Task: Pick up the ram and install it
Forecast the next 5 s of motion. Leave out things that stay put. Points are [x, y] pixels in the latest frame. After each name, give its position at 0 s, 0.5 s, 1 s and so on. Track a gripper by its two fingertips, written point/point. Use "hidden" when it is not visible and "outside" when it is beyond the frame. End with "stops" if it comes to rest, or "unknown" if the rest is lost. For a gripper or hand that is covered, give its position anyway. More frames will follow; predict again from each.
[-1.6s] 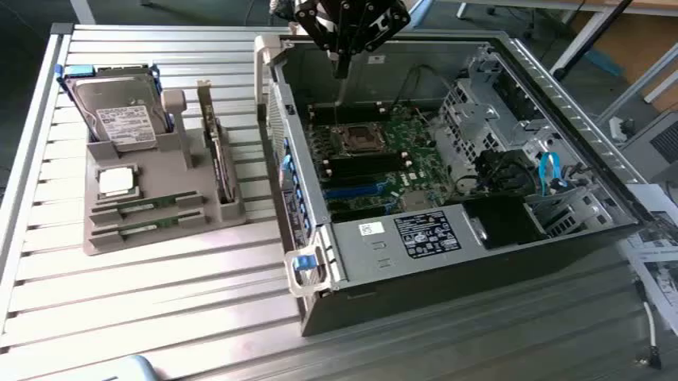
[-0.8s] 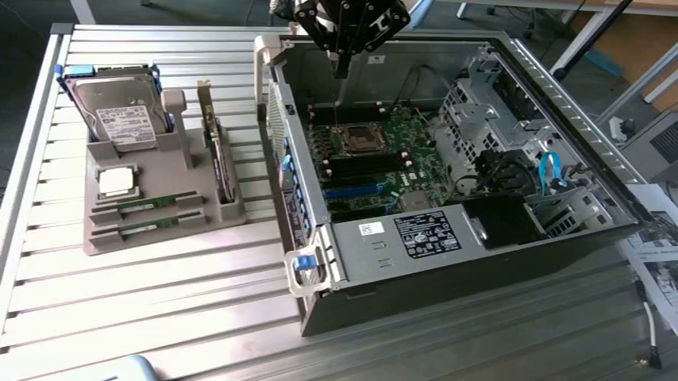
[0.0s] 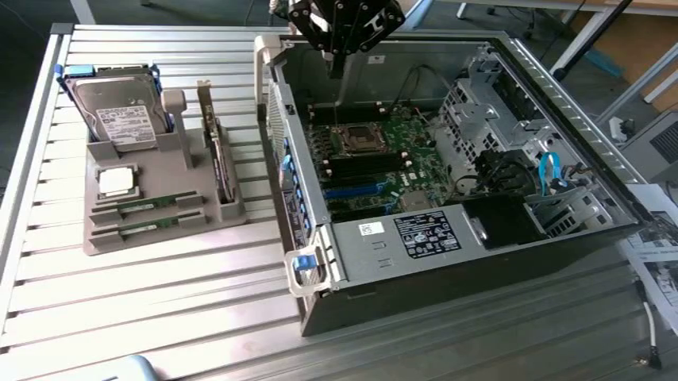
gripper: [334, 75]/[334, 75] [328, 75]/[328, 75] [323, 75]/[323, 75] [318, 76]/[318, 76] [313, 76]/[313, 76] [309, 76]/[309, 76] [306, 76]/[306, 76] [302, 76]/[302, 76] [298, 76]/[298, 76] [294, 76]/[294, 76] [289, 76]/[289, 76]

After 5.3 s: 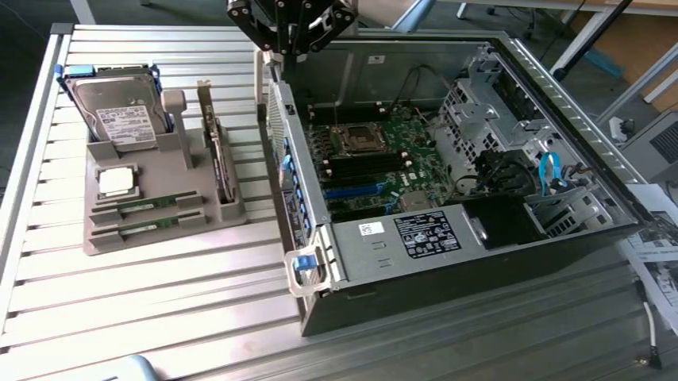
gripper: [287, 76]/[287, 76] [282, 77]/[281, 77] [276, 77]/[275, 77] [270, 77]/[270, 77] [263, 78]/[263, 78] [253, 78]/[253, 78] [246, 78]/[246, 78] [240, 79]/[240, 79] [232, 79]/[232, 79] [226, 79]/[226, 79] [219, 80]/[219, 80]

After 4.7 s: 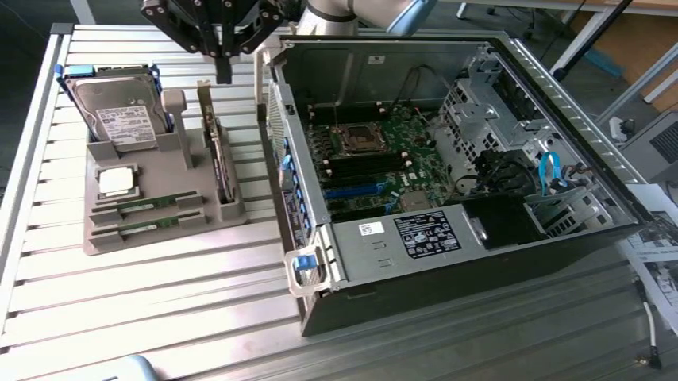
gripper: [223, 79]/[223, 79] [217, 80]/[216, 80] [210, 80]/[210, 80] [204, 81]/[204, 81] [199, 81]/[199, 81] [194, 82]/[193, 82] [189, 82]/[189, 82] [184, 83]/[184, 83] [180, 83]/[179, 83] [175, 84]/[175, 84] [169, 84]/[169, 84]

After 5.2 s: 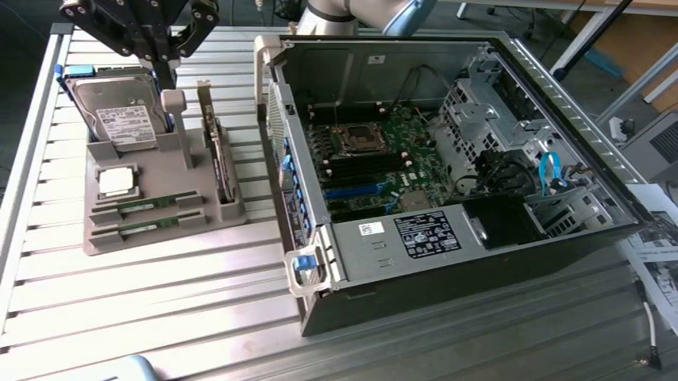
gripper: [168, 84]/[167, 84] [164, 85]/[164, 85] [164, 85]/[164, 85] [163, 85]/[163, 85] [163, 85]/[163, 85] [160, 85]/[160, 85] [155, 85]/[155, 85] [150, 85]/[150, 85] [147, 86]/[147, 86] stops

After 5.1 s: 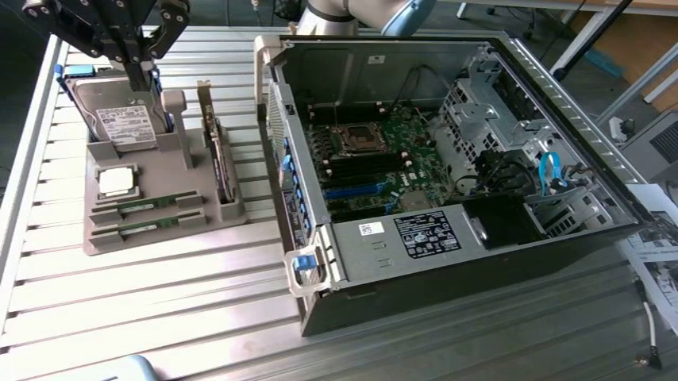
gripper: [141, 86]/[141, 86] [136, 87]/[136, 87] [132, 87]/[131, 87] [127, 87]/[126, 87] [121, 88]/[121, 88] [117, 88]/[117, 88] [117, 88]/[117, 88] [117, 91]/[117, 91] [116, 96]/[116, 96] [116, 103]/[116, 103] [116, 103]/[115, 103]

